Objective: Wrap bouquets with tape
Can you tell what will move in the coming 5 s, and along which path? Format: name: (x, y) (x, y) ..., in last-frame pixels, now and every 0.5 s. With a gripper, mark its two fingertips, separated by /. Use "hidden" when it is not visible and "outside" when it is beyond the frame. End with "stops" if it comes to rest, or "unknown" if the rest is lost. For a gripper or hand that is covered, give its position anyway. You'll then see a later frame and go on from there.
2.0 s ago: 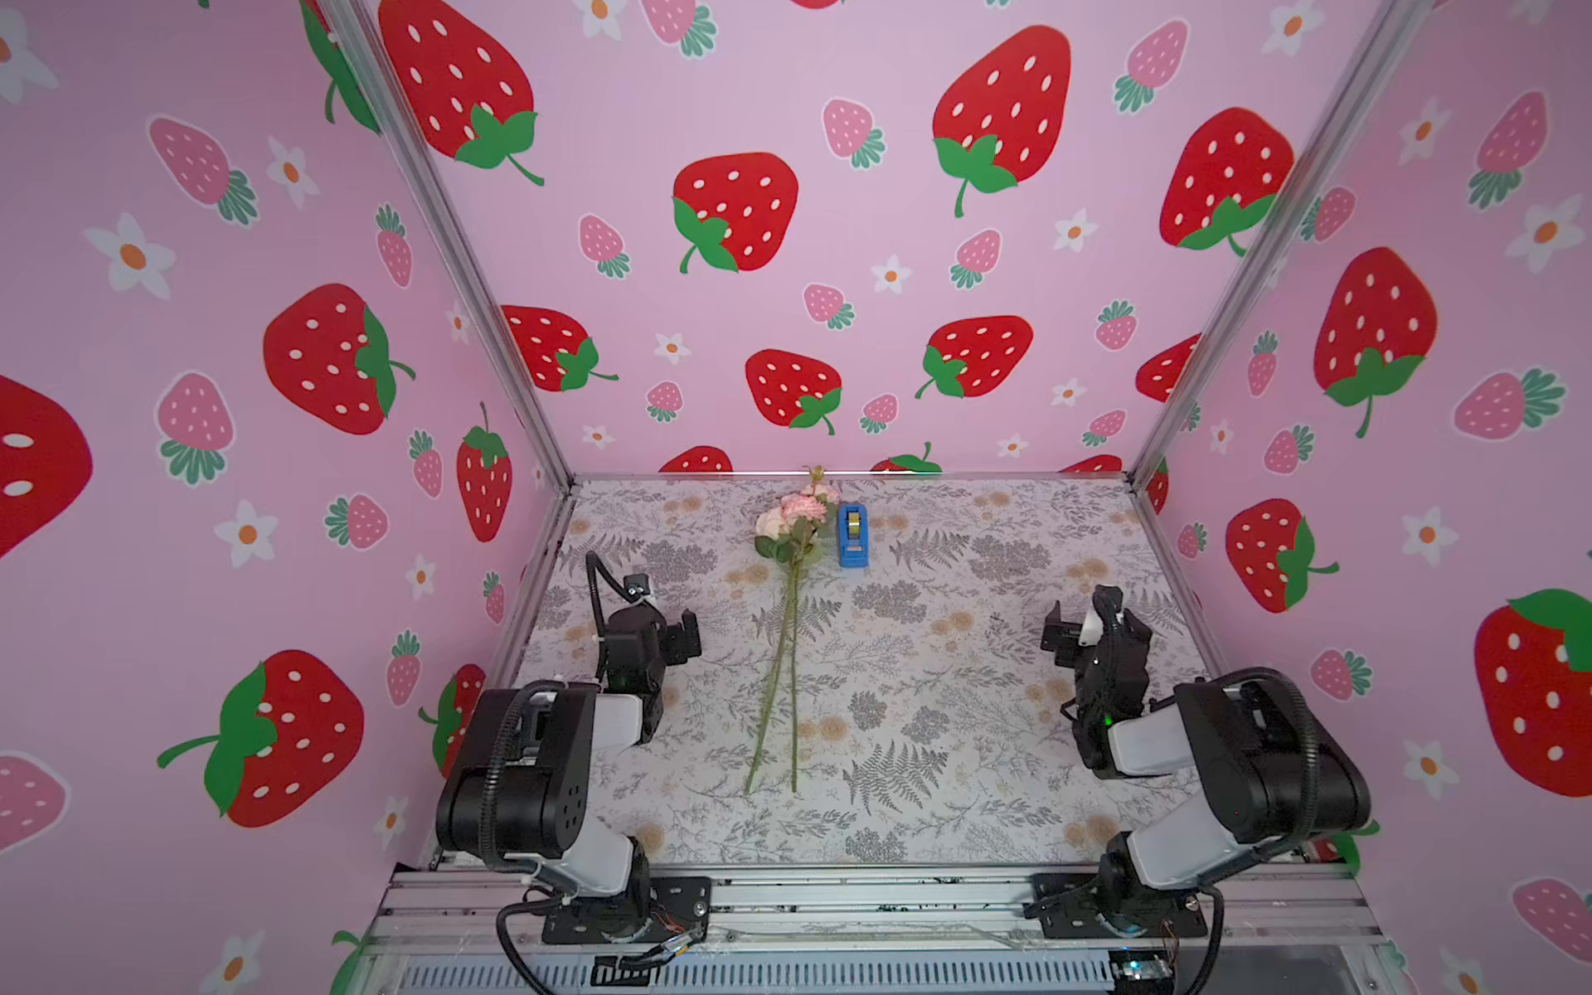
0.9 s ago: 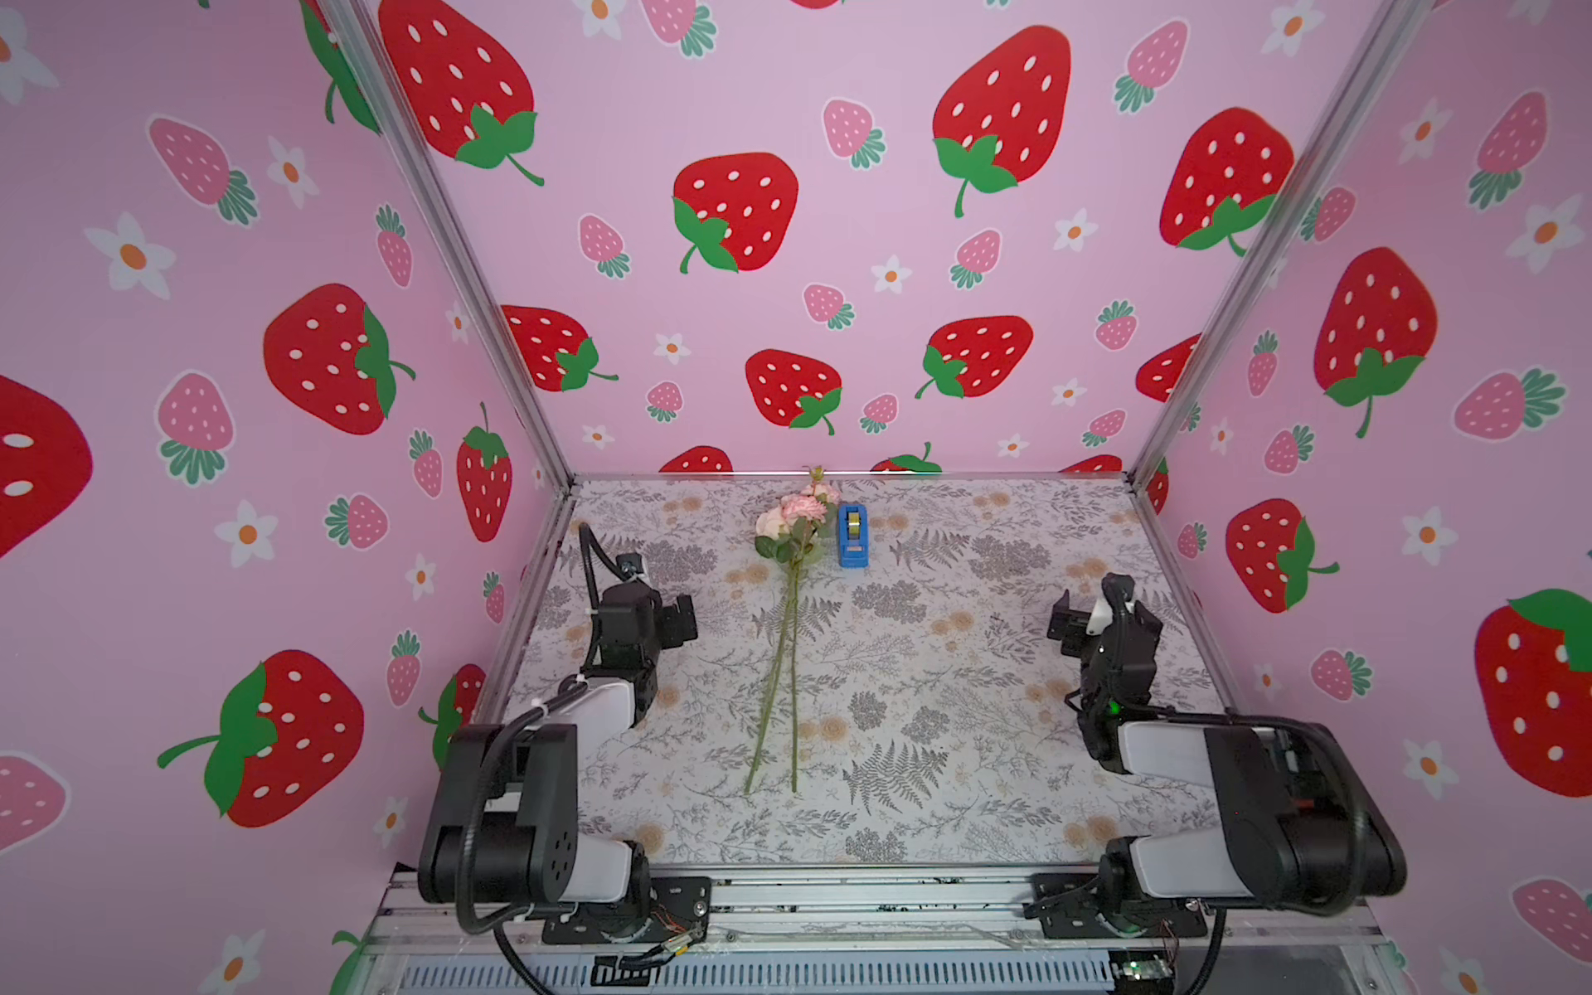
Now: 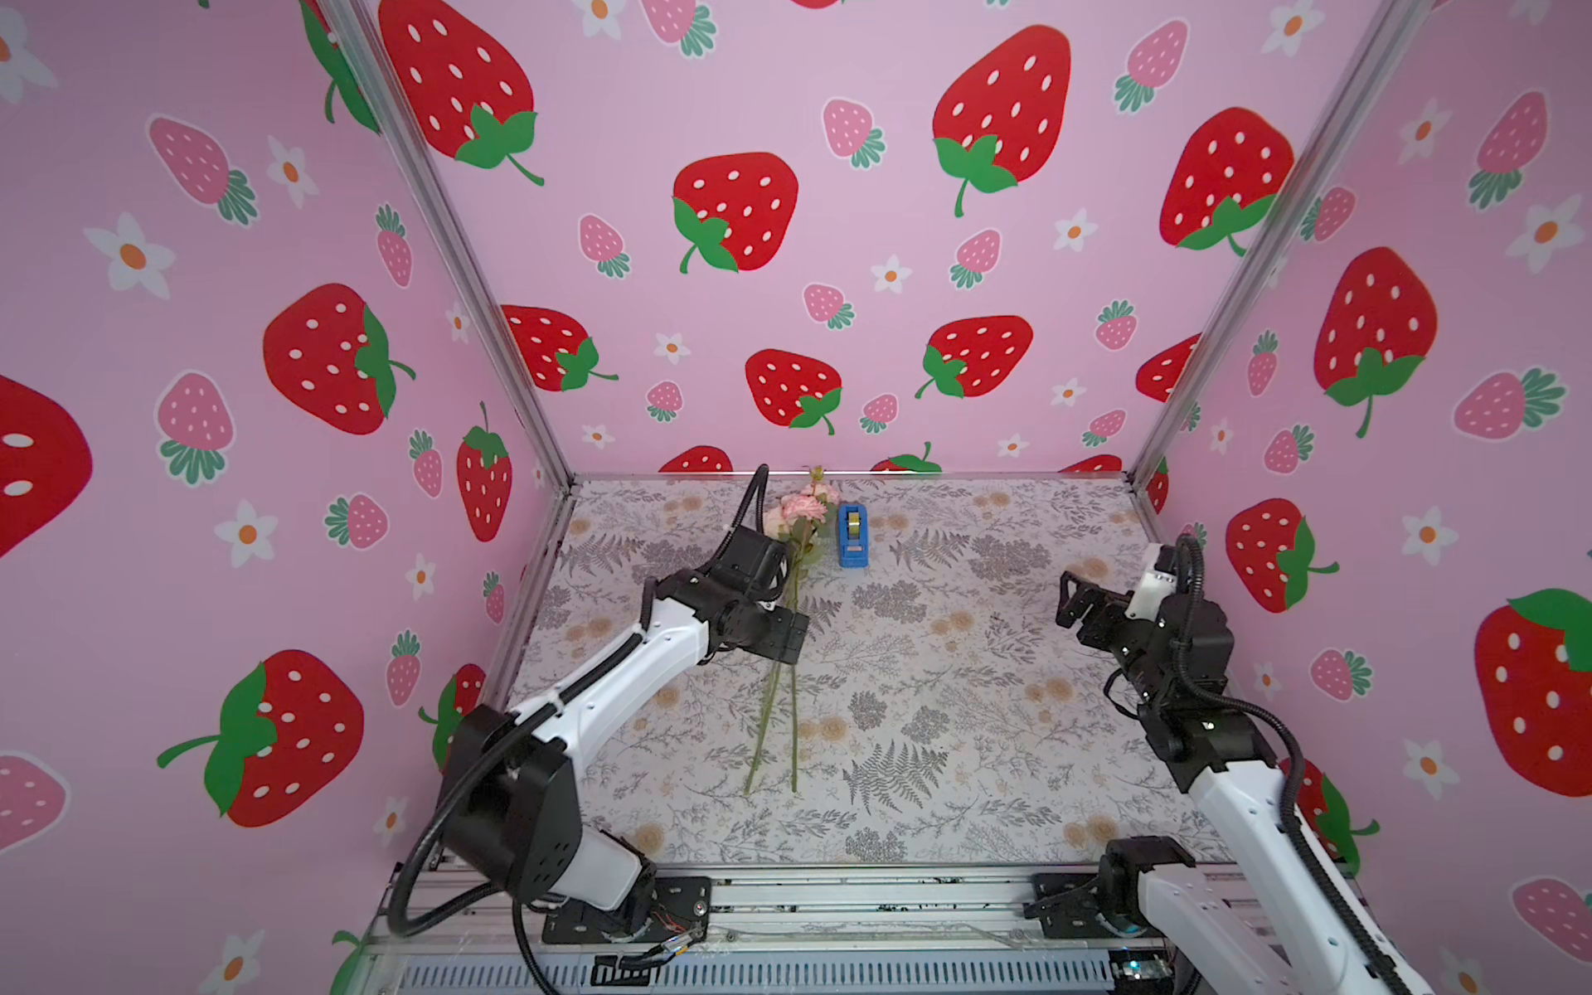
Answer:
pink flower bouquet: (789, 592) (789, 592) (789, 592) (786, 597) (759, 607) (779, 567) (868, 587) (893, 596) stops
robot's left gripper: (739, 623)/(796, 641) (763, 616)/(805, 624) (770, 616)/(798, 619) (785, 613)/(795, 614) (763, 615)/(767, 616) (766, 594)/(770, 598) (829, 609)/(830, 614) (847, 613)/(848, 617) (855, 589)/(857, 604) (839, 564)/(853, 603) (754, 590)/(780, 623)
robot's right gripper: (1067, 576)/(1127, 596) (1048, 574)/(1105, 593) (1045, 593)/(1102, 608) (1050, 594)/(1108, 609) (1056, 583)/(1118, 592) (1067, 534)/(1131, 543) (1165, 489)/(1245, 513) (1131, 490)/(1206, 506) (1094, 494)/(1164, 502) (1044, 475)/(1097, 480) (910, 474)/(930, 480)

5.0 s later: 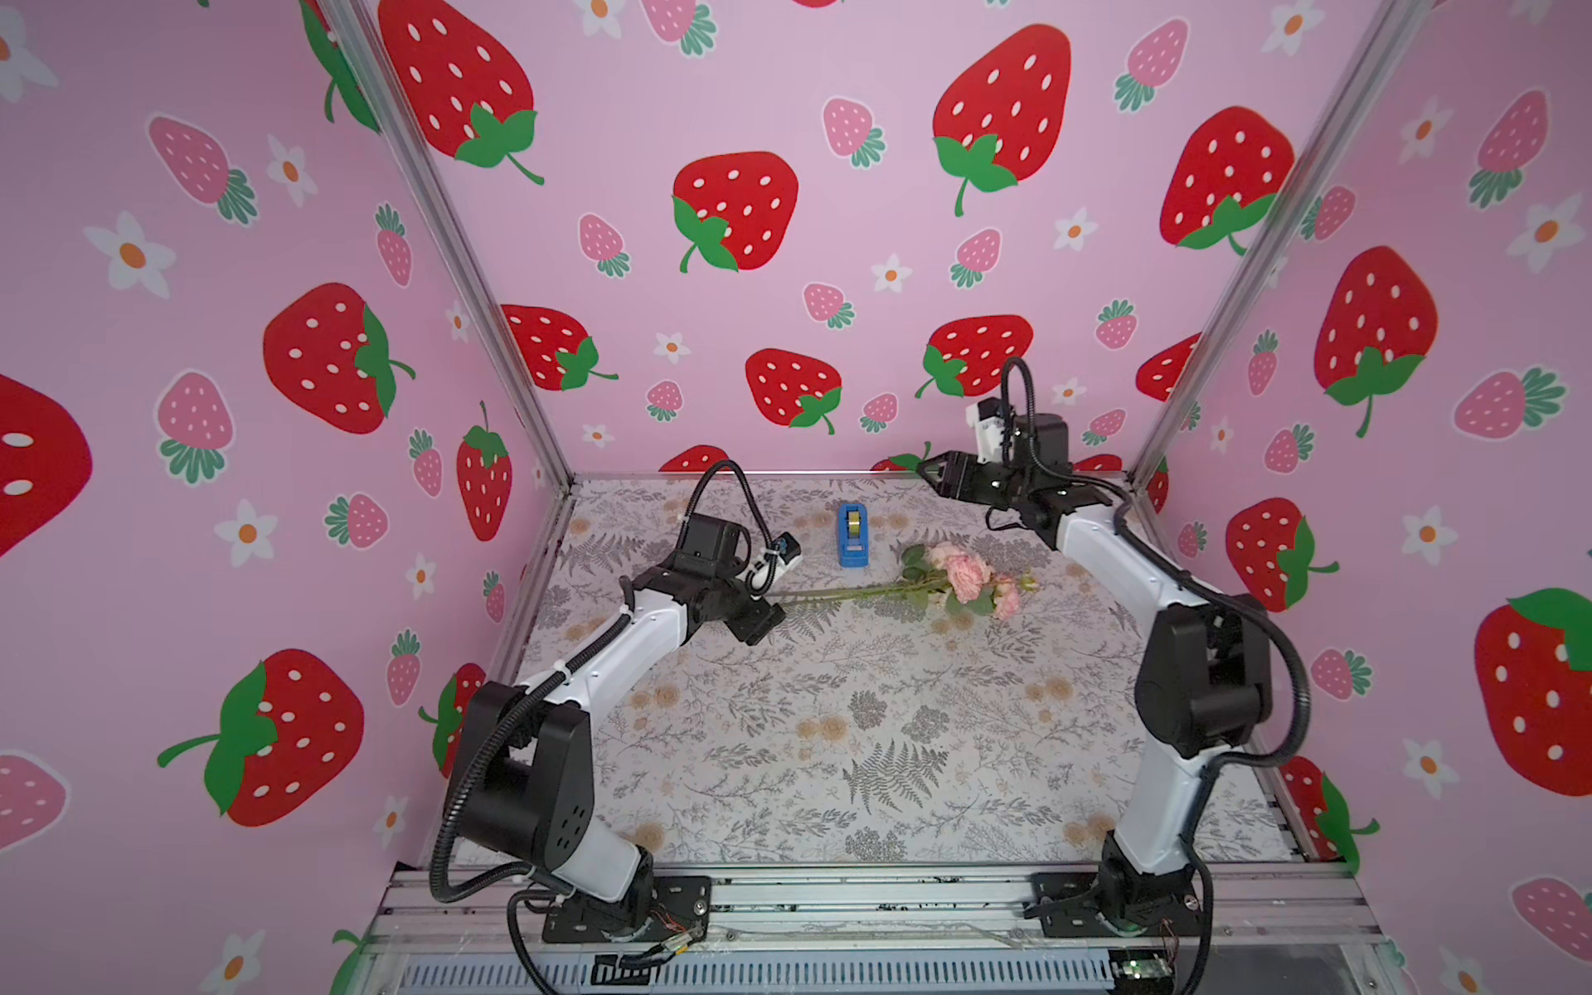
robot's left gripper: (756, 587)/(783, 619) (749, 611)/(773, 641) (750, 610)/(772, 641) (750, 610)/(772, 642) (749, 612)/(771, 645) (747, 614)/(768, 646) (750, 616)/(768, 645) (768, 620)/(780, 648) (795, 584)/(801, 608) (810, 598)/(814, 620) (810, 585)/(815, 608)
robot's right gripper: (918, 468)/(939, 473) (862, 521)/(876, 531) (854, 530)/(865, 539) (847, 534)/(856, 542) (845, 533)/(851, 539) (846, 535)/(846, 535) (845, 540)/(845, 540) (845, 532)/(845, 533) (850, 558)/(850, 558) stops

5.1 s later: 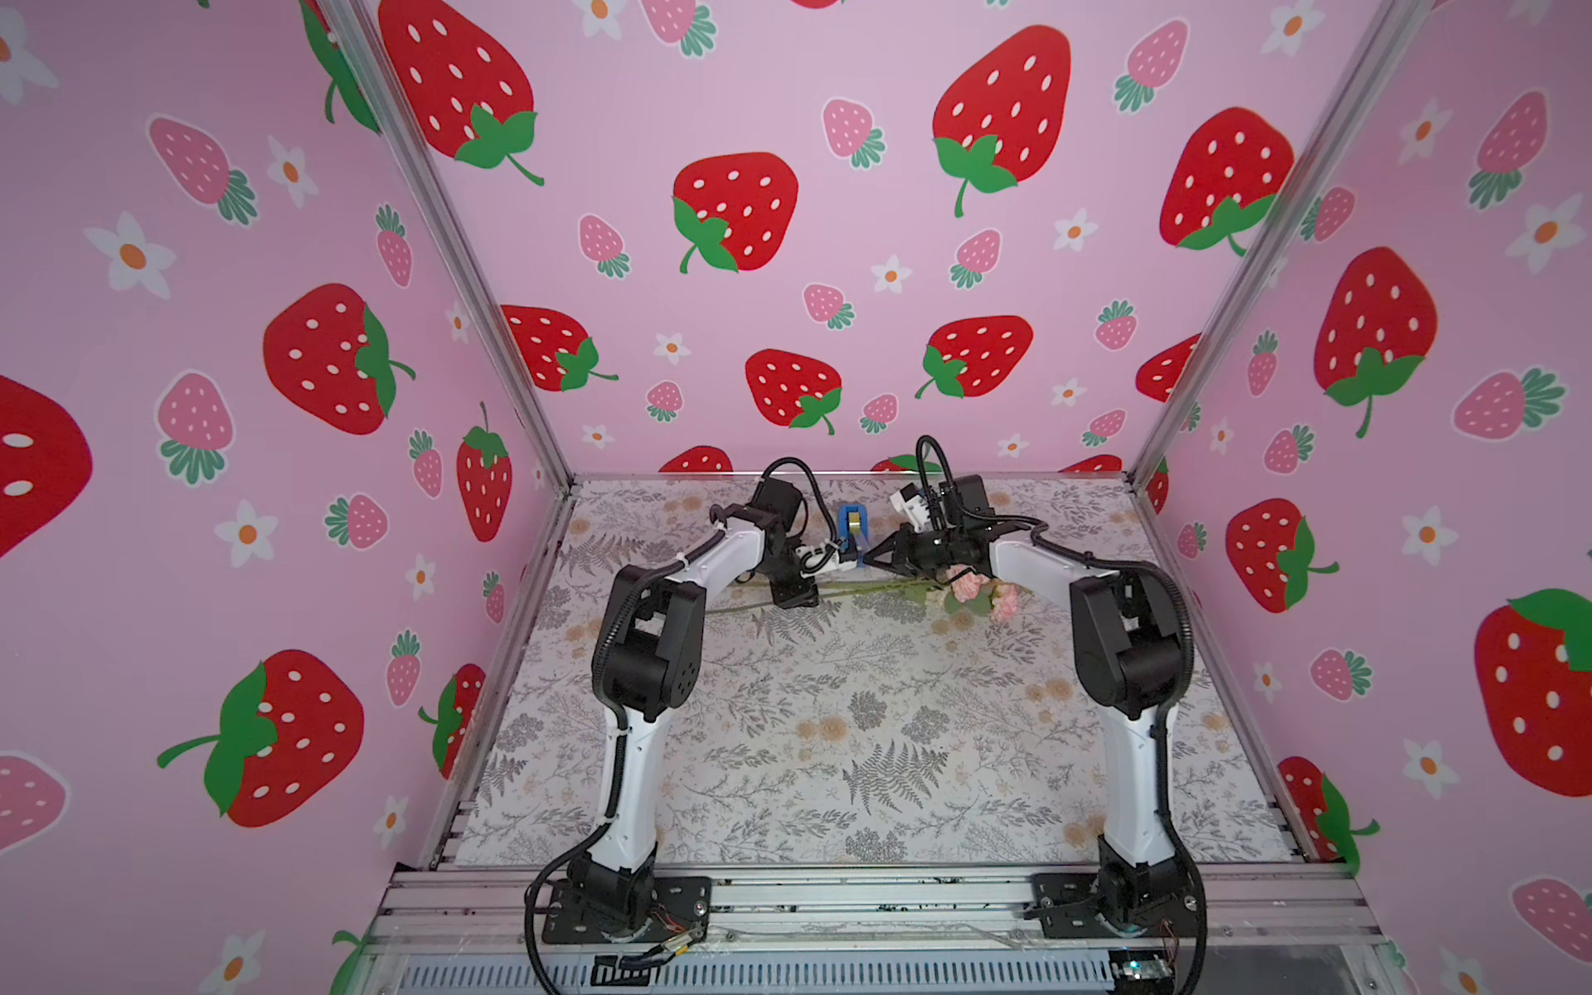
robot's left gripper: (811, 581)/(816, 605) (816, 574)/(822, 603) (812, 573)/(818, 607) (816, 589)/(818, 607) (819, 602)/(820, 607) (825, 607)/(825, 612) stops
robot's right gripper: (863, 560)/(864, 560) (866, 558)/(867, 559) (866, 561)/(866, 561) (869, 569)/(870, 569) (870, 591)/(870, 592) (864, 604)/(864, 604) (861, 603)/(862, 603) (860, 604)/(865, 605) (866, 606)/(882, 608) (887, 622)/(901, 609) (872, 633)/(872, 607)

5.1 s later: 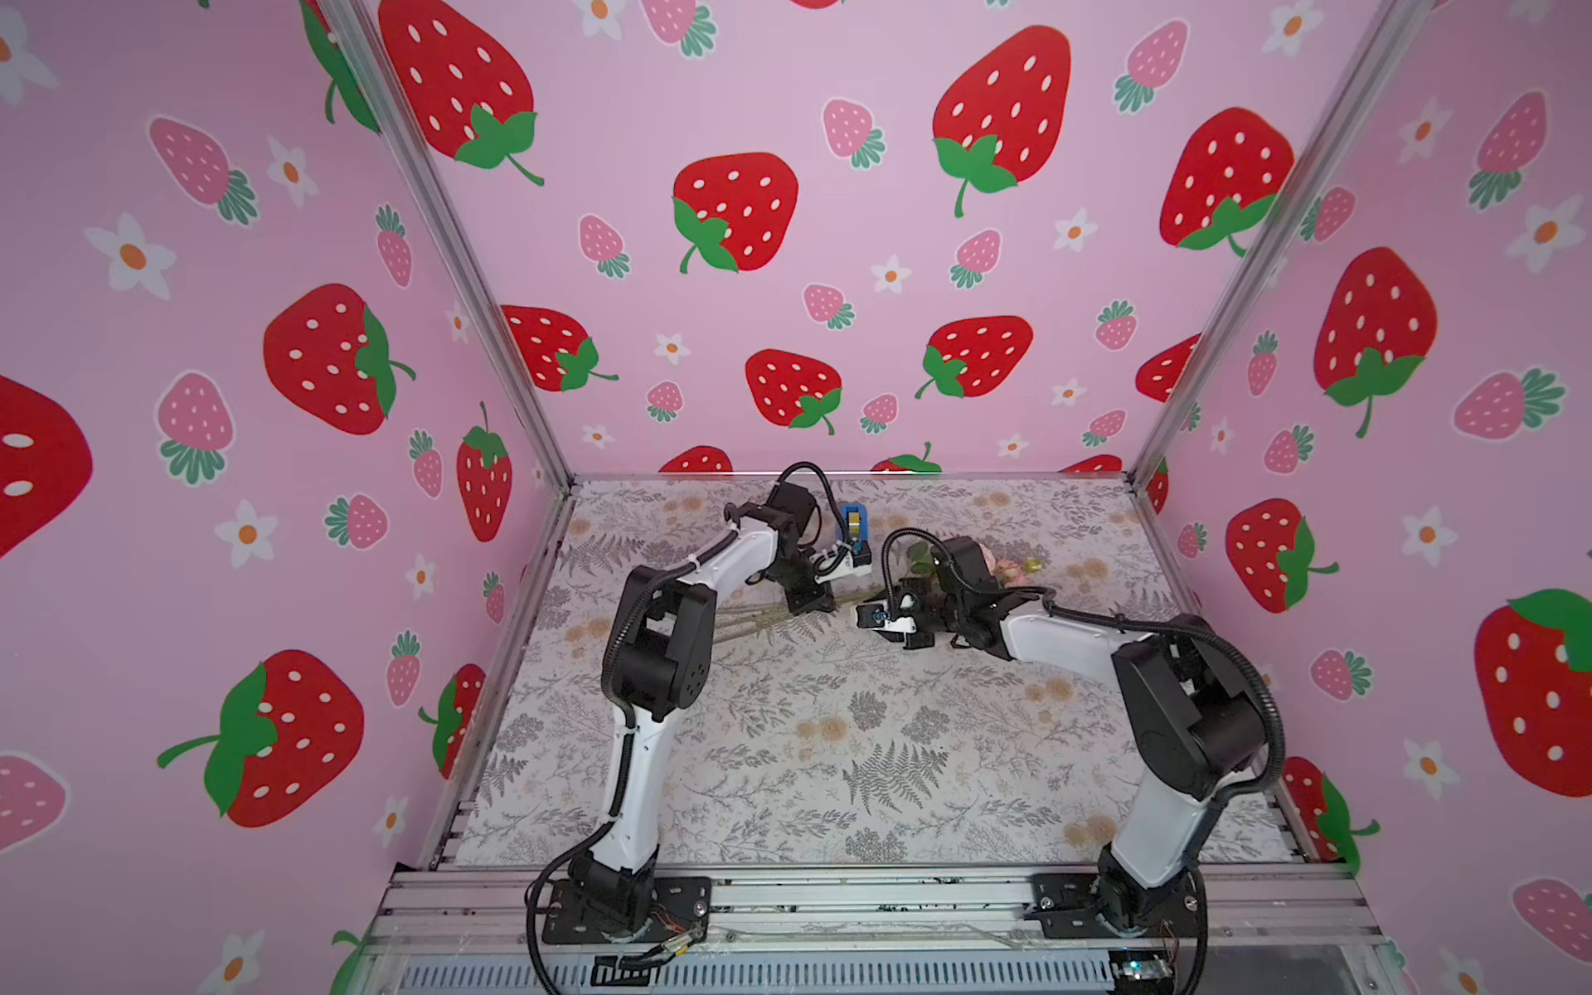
robot's right gripper: (868, 625)/(867, 602) (860, 602)/(859, 585) (858, 593)/(857, 579) (856, 597)/(855, 583) (857, 603)/(856, 586) (860, 596)/(859, 579) (856, 587)/(855, 581) (860, 596)/(859, 591) (858, 593)/(857, 588) (860, 596)/(858, 587) (883, 616)/(883, 585)

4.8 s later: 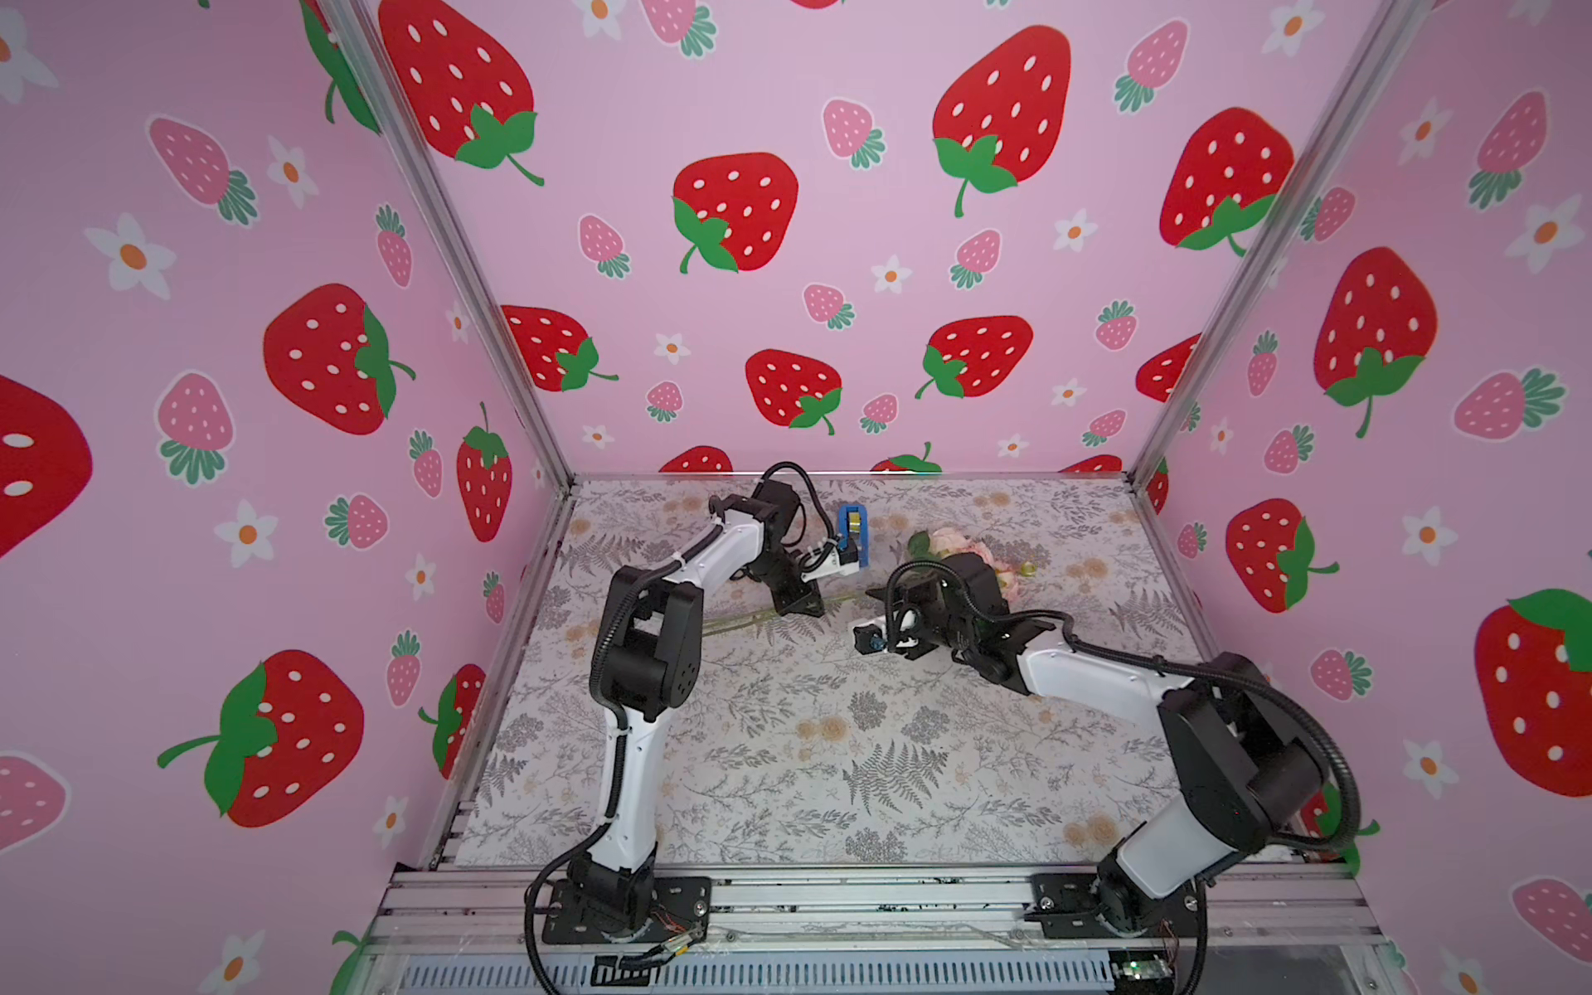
robot's left gripper: (821, 611)/(822, 615) (825, 594)/(825, 599) (821, 584)/(821, 589) (823, 572)/(823, 577) (825, 566)/(825, 571) (821, 567)/(821, 572) (815, 571)/(816, 581) (794, 590)/(800, 608) (776, 572)/(785, 594) (803, 570)/(811, 595) (811, 582)/(819, 611)
robot's right gripper: (871, 622)/(869, 593) (899, 561)/(904, 536) (886, 561)/(889, 544) (875, 583)/(877, 560) (880, 585)/(882, 560) (876, 584)/(877, 573) (870, 584)/(870, 578) (870, 576)/(870, 571) stops

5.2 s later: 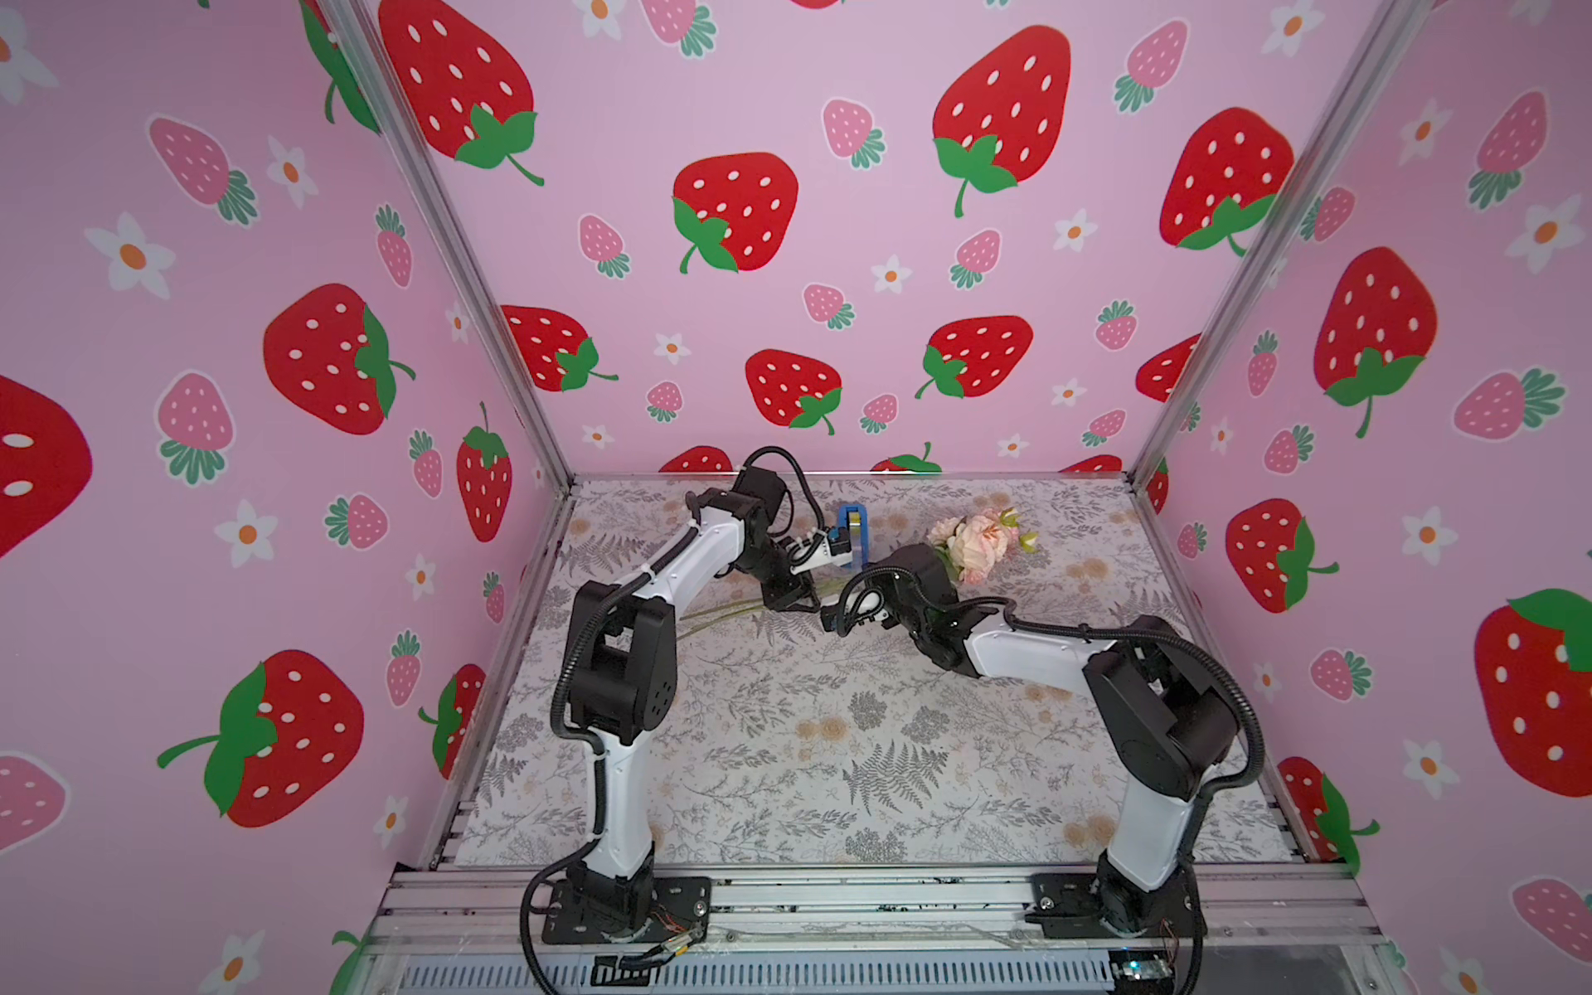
robot's left gripper: (814, 591)/(818, 610) (814, 604)/(815, 606) (830, 594)/(830, 597) (826, 572)/(826, 575) (817, 576)/(817, 579) (818, 576)/(818, 579) (817, 570)/(817, 574) (817, 562)/(819, 588) (781, 571)/(794, 609) (793, 577)/(804, 613) (817, 592)/(824, 624)
robot's right gripper: (865, 571)/(864, 566) (874, 591)/(872, 556) (889, 541)/(899, 507) (875, 576)/(878, 549) (881, 588)/(882, 563) (878, 586)/(879, 564) (880, 594)/(880, 572) stops

